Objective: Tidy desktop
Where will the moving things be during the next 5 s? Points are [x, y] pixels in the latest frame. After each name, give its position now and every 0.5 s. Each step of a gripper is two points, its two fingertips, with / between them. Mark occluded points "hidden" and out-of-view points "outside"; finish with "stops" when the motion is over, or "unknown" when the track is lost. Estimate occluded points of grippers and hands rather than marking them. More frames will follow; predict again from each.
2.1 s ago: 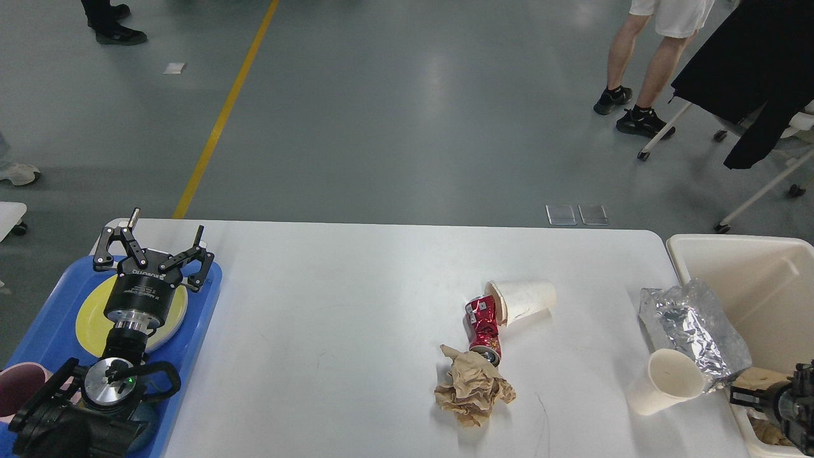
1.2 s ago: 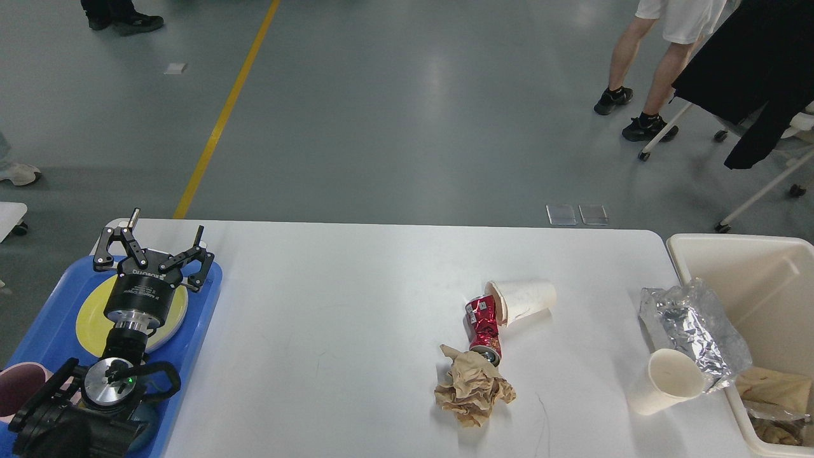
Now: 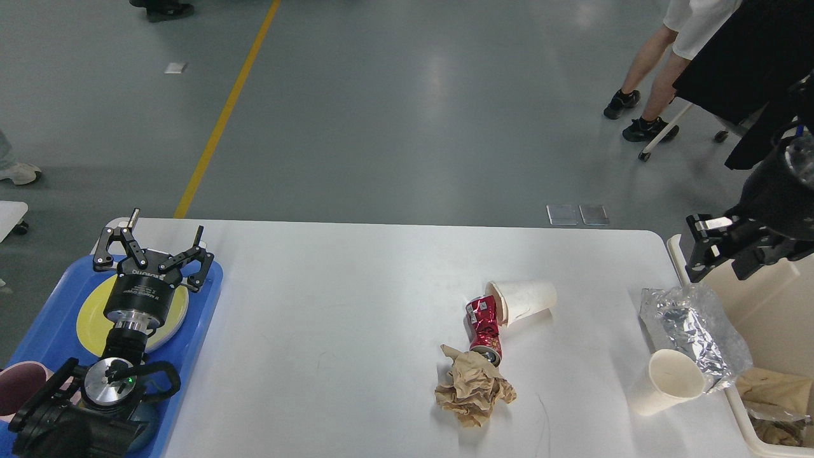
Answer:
crumpled silver foil bag: [694, 333] [694, 333] [694, 334] [694, 336] [700, 333] [713, 328] [725, 322] [771, 313] [795, 327] [802, 356] [791, 381]
robot's right gripper: [676, 273]/[756, 268] [641, 263]/[708, 258] [640, 318]/[693, 309] [643, 335]/[691, 325] [666, 336]/[668, 336] [669, 335]/[669, 335] [674, 317]/[674, 317] [708, 283]/[708, 283] [784, 272]/[784, 272] [807, 316]/[807, 316] [784, 351]/[784, 351]

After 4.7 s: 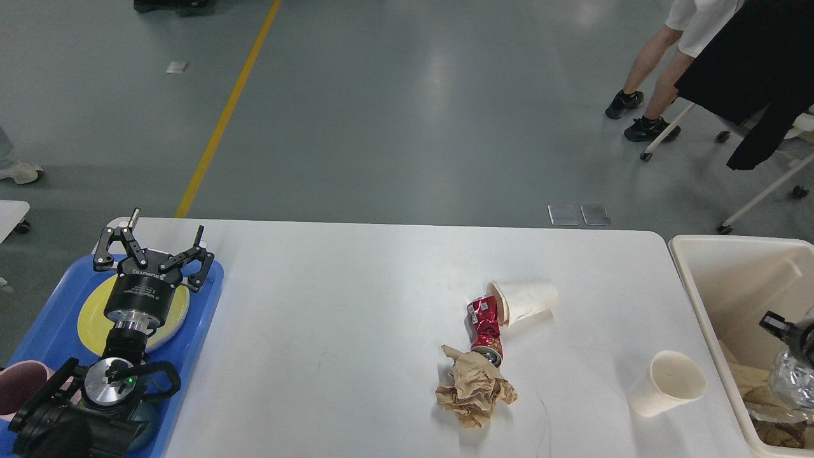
crumpled silver foil bag: [796, 375] [787, 384] [779, 394] [783, 401] stops
robot's right gripper: [796, 331]/[796, 331] [777, 356]/[777, 356] [762, 329]/outside [777, 310]/outside [734, 250]/[807, 252] [667, 298]/[744, 286] [663, 328]/[738, 322] [654, 354]/[723, 360] [616, 376]/[673, 380] [631, 394]/[648, 396] [636, 395]/[636, 395]

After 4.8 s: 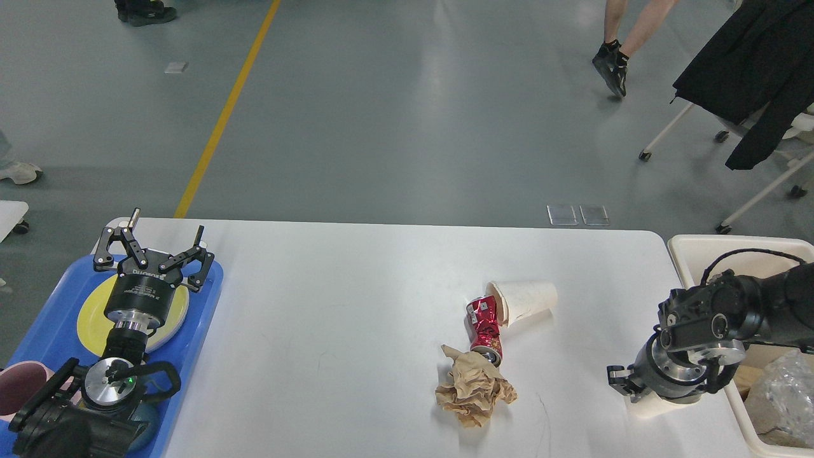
white paper cup: [665, 388] [683, 365] [701, 342] [733, 334] [775, 342] [796, 347] hidden hidden hidden hidden [799, 411]
robot's right gripper: [638, 398]/[638, 398] [634, 391]/[634, 391] [656, 349]/[656, 349] [680, 316]/[680, 316] [757, 337]/[757, 337] [811, 343]/[811, 343] [808, 375]/[808, 375] [783, 384]/[796, 390] [764, 370]/outside [778, 354]/outside [737, 315]/[808, 325]

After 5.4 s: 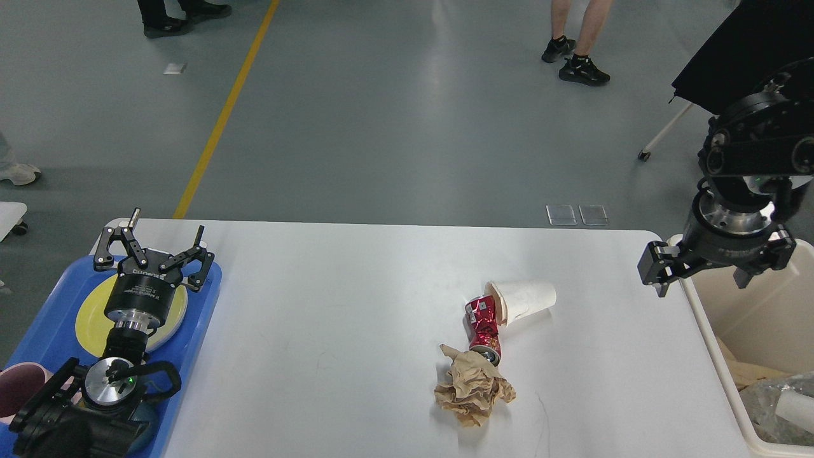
crumpled brown paper ball: [474, 387] [474, 387] [474, 387] [475, 388] [475, 389] [464, 396] [455, 408] [472, 391] [534, 337] [641, 299] [752, 320]
robot's right gripper: [655, 291]/[728, 282] [575, 285]/[651, 277] [471, 344]/[531, 328] [433, 367]/[483, 352] [457, 392]/[504, 375] [472, 390]/[476, 389] [471, 413]/[471, 413] [486, 392]/[486, 392] [565, 326]/[565, 326] [641, 296]/[641, 296] [801, 316]/[801, 316]

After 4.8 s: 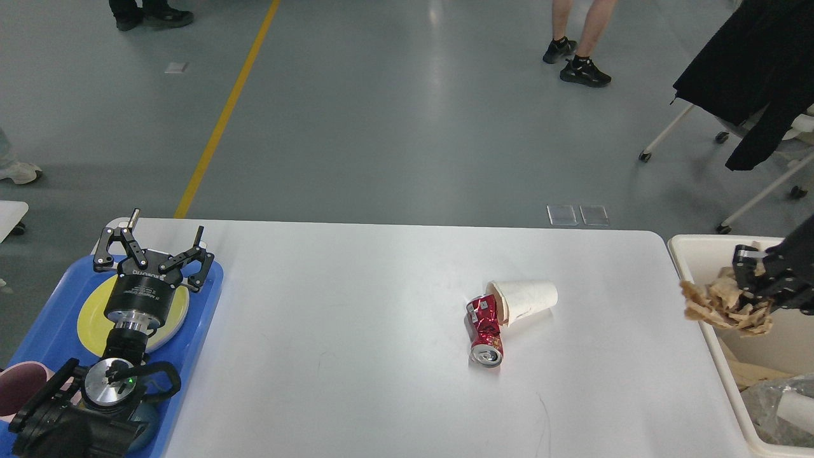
crumpled brown paper ball: [729, 300] [786, 348] [788, 385] [784, 397] [774, 413] stops
robot's right gripper: [733, 302]/[733, 302] outside [812, 400]/[812, 400] [779, 395]/outside [778, 390]/outside [813, 373]/outside [768, 304]/outside [630, 291]/[700, 289] [551, 278]/[620, 280] [539, 273]/[600, 301] [516, 252]/[547, 294]

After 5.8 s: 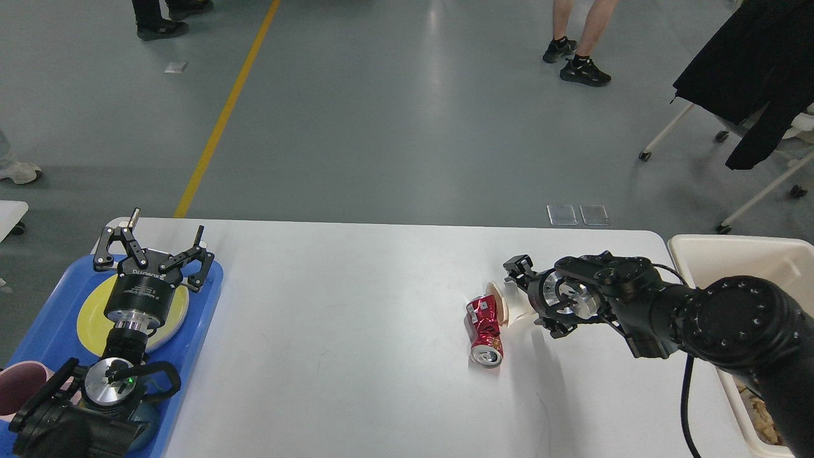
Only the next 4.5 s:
white paper cup: [521, 302] [521, 304] [522, 305] [532, 300] [565, 292] [642, 301] [734, 328] [800, 341] hidden [803, 397]
robot's right gripper: [513, 279]/[539, 318] [513, 279]/[540, 317] [521, 285]/[539, 311] [537, 300]/[537, 300] [556, 281]/[556, 281] [647, 269]/[647, 269] [701, 309]/[701, 309] outside outside outside

